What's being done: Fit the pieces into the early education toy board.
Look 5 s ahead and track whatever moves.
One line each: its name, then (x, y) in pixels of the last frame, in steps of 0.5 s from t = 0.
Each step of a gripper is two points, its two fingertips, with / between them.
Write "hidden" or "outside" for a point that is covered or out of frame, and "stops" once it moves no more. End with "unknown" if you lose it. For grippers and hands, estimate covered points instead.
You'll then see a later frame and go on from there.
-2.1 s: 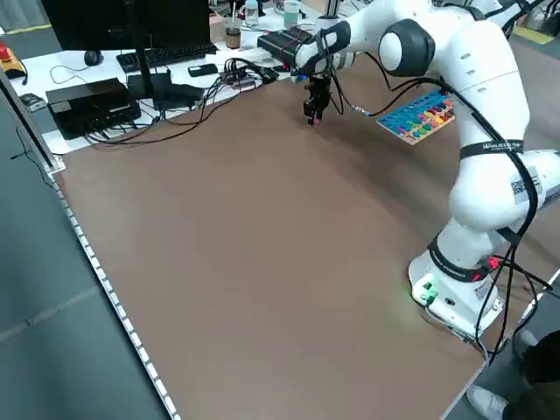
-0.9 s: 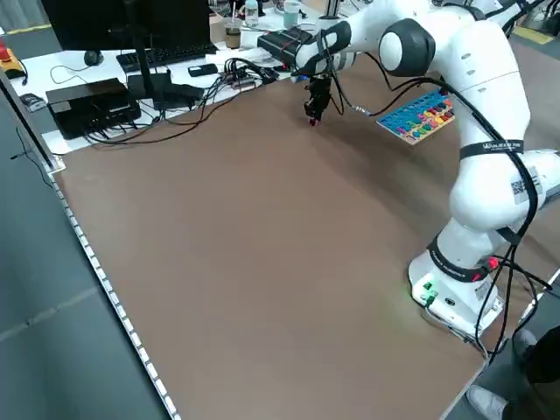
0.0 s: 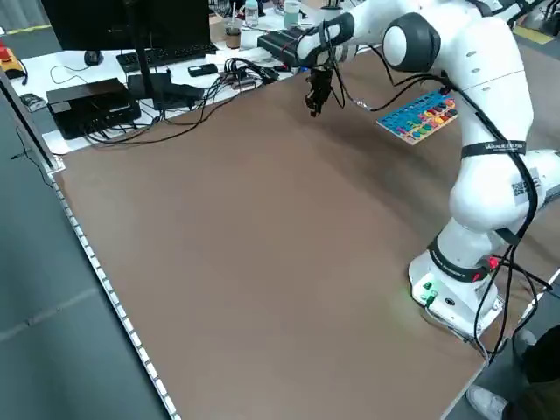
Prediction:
small pink puzzle piece: (315, 115) (344, 116) (372, 118) (401, 120) (406, 126) (411, 132) (414, 136) (413, 136) stops
robot gripper: (313, 116)/(318, 113) (342, 118)/(346, 115) (371, 119)/(375, 116) (400, 121)/(403, 118) (406, 127)/(407, 124) (411, 133)/(411, 129) (415, 137)/(414, 134) (414, 137)/(412, 134) stops

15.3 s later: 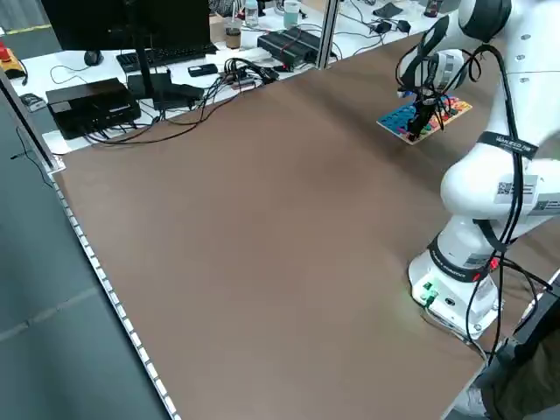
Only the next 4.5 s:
robot gripper: (412, 141)/(409, 137) (412, 140)/(410, 137) (413, 140)/(410, 136) (413, 137)/(410, 134) (406, 126)/(406, 122) (372, 85)/(381, 79) (351, 61)/(367, 53) outside outside outside

